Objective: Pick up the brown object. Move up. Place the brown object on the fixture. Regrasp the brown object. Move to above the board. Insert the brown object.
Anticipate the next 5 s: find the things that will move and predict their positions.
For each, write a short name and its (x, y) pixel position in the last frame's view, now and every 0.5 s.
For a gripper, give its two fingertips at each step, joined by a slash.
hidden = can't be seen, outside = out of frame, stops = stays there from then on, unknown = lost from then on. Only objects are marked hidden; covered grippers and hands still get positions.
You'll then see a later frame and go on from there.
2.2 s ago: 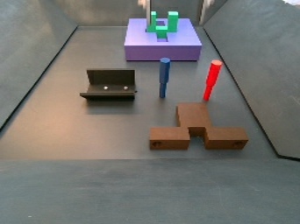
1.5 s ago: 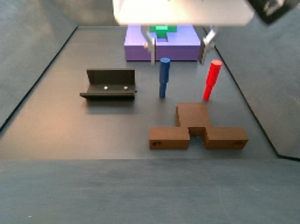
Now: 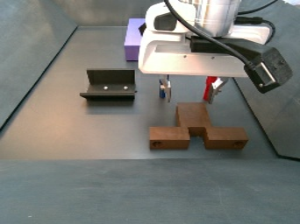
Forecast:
brown T-shaped block: (197, 128) (197, 128) (197, 128) (197, 128) (197, 128) (200, 128) (202, 128) (204, 127) (209, 124) (214, 114) (212, 101)
gripper: (168, 99)/(206, 101) (171, 104)/(209, 107) (172, 106)/(210, 109) (172, 110)/(209, 112) (173, 112)/(210, 113) (174, 112)/(210, 113) (185, 113)/(202, 113) (186, 109)/(203, 110) (192, 108)/(208, 108) (193, 106)/(209, 107) (195, 89)/(213, 89)

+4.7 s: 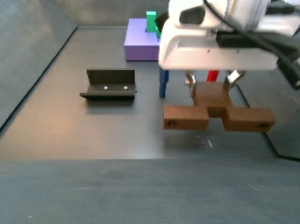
brown T-shaped block: (217, 108) (209, 96) (185, 85) (163, 77) (147, 71) (133, 66) (121, 62) (113, 59) (110, 65) (107, 71) (104, 76)
gripper: (196, 94)/(213, 95) (190, 81)/(209, 82) (172, 65)/(192, 66) (155, 55)/(174, 57) (138, 46)/(158, 48) (124, 40)/(144, 42) (113, 32)/(132, 34) (105, 30)/(123, 33) (100, 39)/(117, 42) (94, 43)/(111, 45) (98, 51)/(114, 53)

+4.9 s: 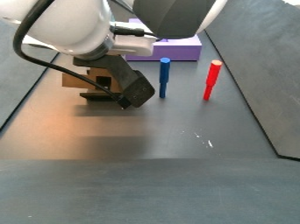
gripper: (98, 50)/(114, 52) (97, 55)/(112, 56) (97, 57)/(112, 58) (85, 50)/(119, 52) (79, 36)/(114, 39) (71, 30)/(105, 34) (64, 30)/(100, 32) (61, 31)/(99, 32) (63, 33)/(100, 33) (80, 37)/(116, 36) (86, 49)/(120, 48)

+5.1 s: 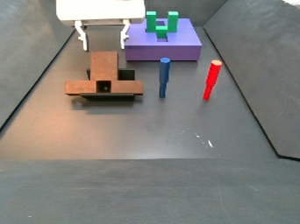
brown T-shaped block: (104, 77) (104, 77) (104, 77) (104, 77) (104, 77) (105, 76) (106, 75) (106, 74) (101, 56) hidden hidden
gripper: (87, 51)/(120, 49) (89, 54)/(123, 53) (87, 57)/(121, 56) (87, 64)/(120, 64) (88, 65)/(121, 65) (98, 65)/(113, 65) (98, 64)/(113, 63) (99, 63)/(115, 62) (95, 57)/(111, 56) outside outside

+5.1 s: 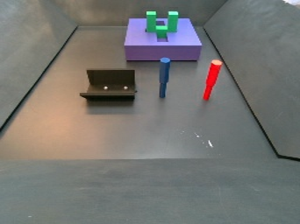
brown T-shaped block: hidden hidden hidden hidden hidden hidden hidden (163, 1) (161, 3) (164, 10) (164, 14)
gripper: outside outside outside outside outside outside outside outside outside outside outside/(162, 1)

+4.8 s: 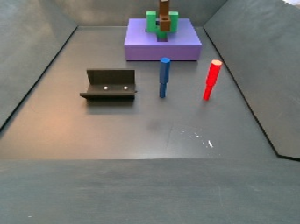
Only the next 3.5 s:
brown T-shaped block: (165, 13) (163, 17) (162, 21) (163, 21) (165, 22) (163, 23) stops
gripper: outside (161, 1)/(162, 5) (160, 2)/(161, 6) (161, 2)/(162, 6) (162, 5)/(163, 8) (160, 6)/(160, 9) (161, 7)/(161, 10) (163, 9)/(164, 13)

